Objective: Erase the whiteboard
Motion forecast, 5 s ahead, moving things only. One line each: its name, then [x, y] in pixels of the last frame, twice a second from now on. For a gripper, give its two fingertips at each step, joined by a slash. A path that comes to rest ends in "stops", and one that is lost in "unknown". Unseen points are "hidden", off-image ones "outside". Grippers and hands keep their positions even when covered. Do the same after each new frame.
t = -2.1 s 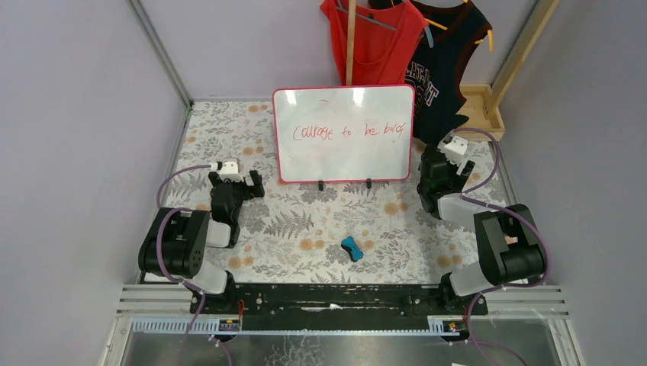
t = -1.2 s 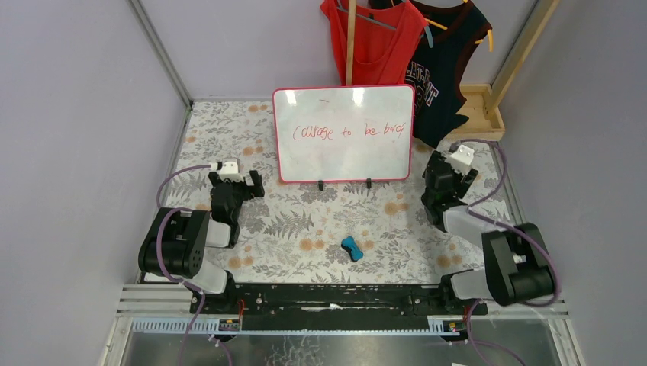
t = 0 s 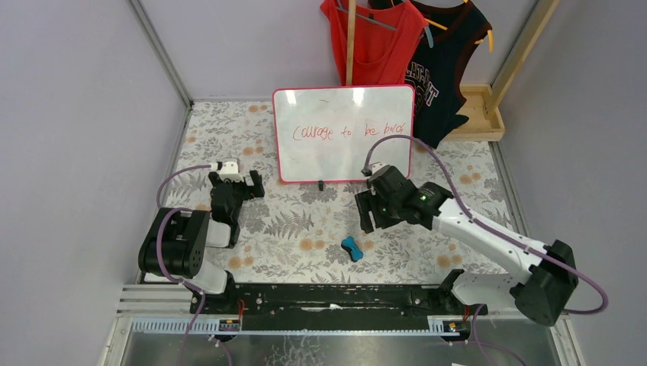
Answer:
blue eraser: [352, 249] [352, 249] [352, 249] [352, 249] [352, 249] [352, 248] [355, 238] [362, 220] [367, 215] hidden hidden
left gripper: [212, 174]/[254, 171] [212, 174]/[254, 171] [212, 174]/[254, 171] [212, 174]/[254, 171] [212, 174]/[254, 171] [212, 174]/[254, 171] [212, 174]/[254, 171] [228, 162]/[262, 165] [260, 136]/[278, 154] [268, 121]/[286, 143] [268, 106]/[288, 129]
right gripper: [365, 232]/[381, 227] [345, 250]/[362, 246] [345, 252]/[361, 247] [345, 251]/[360, 247] [346, 251]/[359, 247] [348, 250]/[357, 246] [350, 240]/[360, 236] [358, 222]/[368, 218] [363, 217]/[373, 213] stops

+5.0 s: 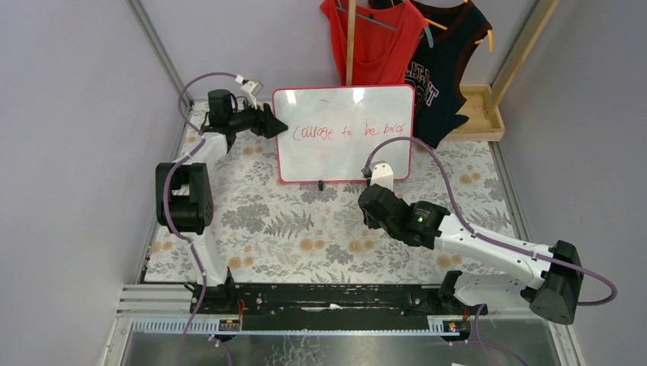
left gripper: [268, 104]/[288, 127] [267, 97]/[290, 120] [271, 98]/[292, 117] [277, 99]/[293, 113] [283, 103]/[294, 111] [289, 114]/[291, 116] stops
right gripper: [364, 215]/[374, 211] [364, 215]/[374, 211] [361, 213]/[371, 209] [357, 212]/[367, 208] [354, 210]/[364, 206] [353, 210]/[363, 206] [353, 210]/[363, 206] [353, 209]/[363, 205] [363, 181]/[373, 177] [393, 134]/[403, 132] [396, 143]/[406, 141]

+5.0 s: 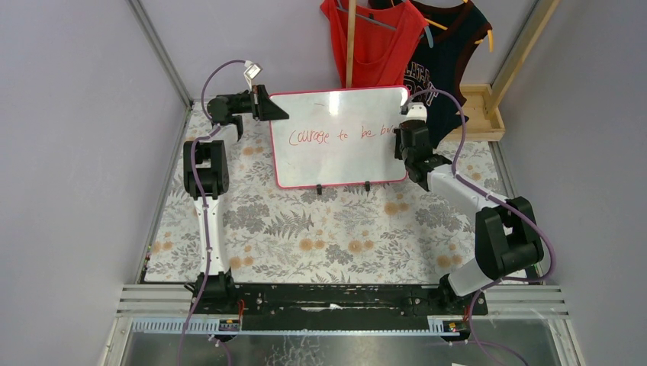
right gripper: [396, 145]/[406, 143] [394, 135]/[404, 133] [375, 131]/[386, 128] [368, 131]/[378, 128] [384, 129]/[394, 127] [375, 135]/[385, 133] [369, 138]/[379, 135] [380, 134]/[390, 131] [390, 122]/[400, 120] [391, 120]/[401, 118] [393, 144]/[403, 142]

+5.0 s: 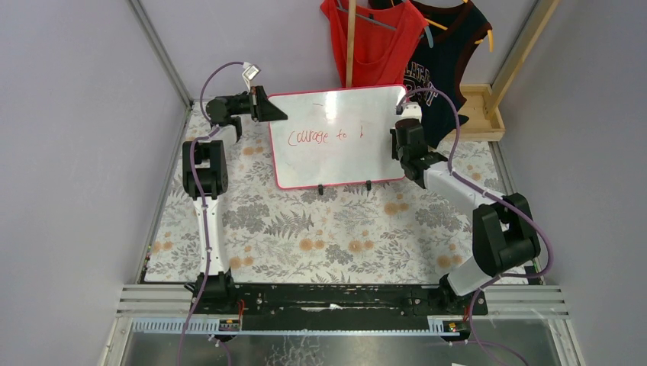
right gripper: [393, 145]/[403, 143] [389, 126]/[399, 123] [384, 114]/[394, 112] [365, 125]/[375, 122] [355, 131]/[365, 128] [362, 134]/[372, 131] [349, 138]/[359, 135] [356, 135]/[366, 132] [352, 130]/[363, 127] [309, 135]/[319, 131] [308, 139]/[318, 135]

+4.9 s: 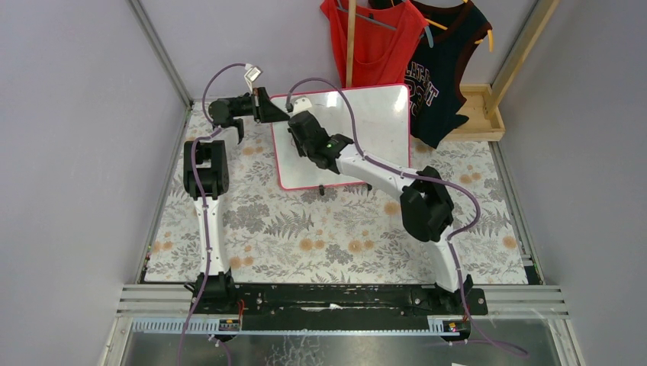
right gripper: [294, 142]/[304, 138] [349, 132]/[359, 128] [316, 138]/[326, 133] [281, 144]/[291, 139] [300, 141]/[310, 137] [341, 130]/[351, 126] [307, 142]/[317, 137] [317, 144]/[327, 140] [345, 137]/[355, 133] [335, 131]/[345, 127] [331, 126]/[341, 122]

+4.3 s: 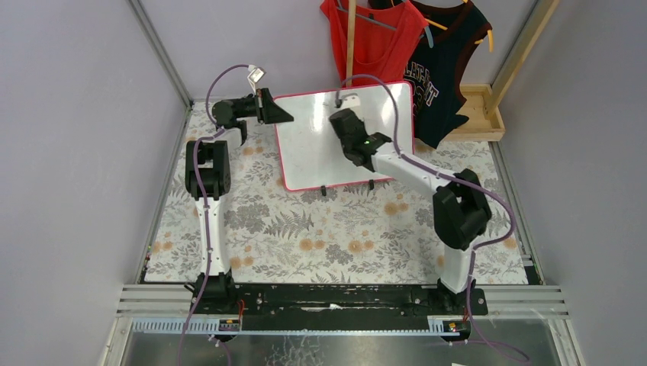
blue eraser: hidden hidden hidden hidden hidden hidden hidden hidden [412, 156] [416, 168] [418, 198]
right gripper: [337, 133]/[347, 129] [332, 128]/[343, 124] [328, 122]/[338, 118] [324, 118]/[334, 114] [292, 145]/[303, 140] [306, 147]/[317, 142] [379, 125]/[389, 122] [394, 132]/[404, 130] [405, 147]/[416, 146] [413, 166]/[423, 167] [415, 196]/[424, 199]

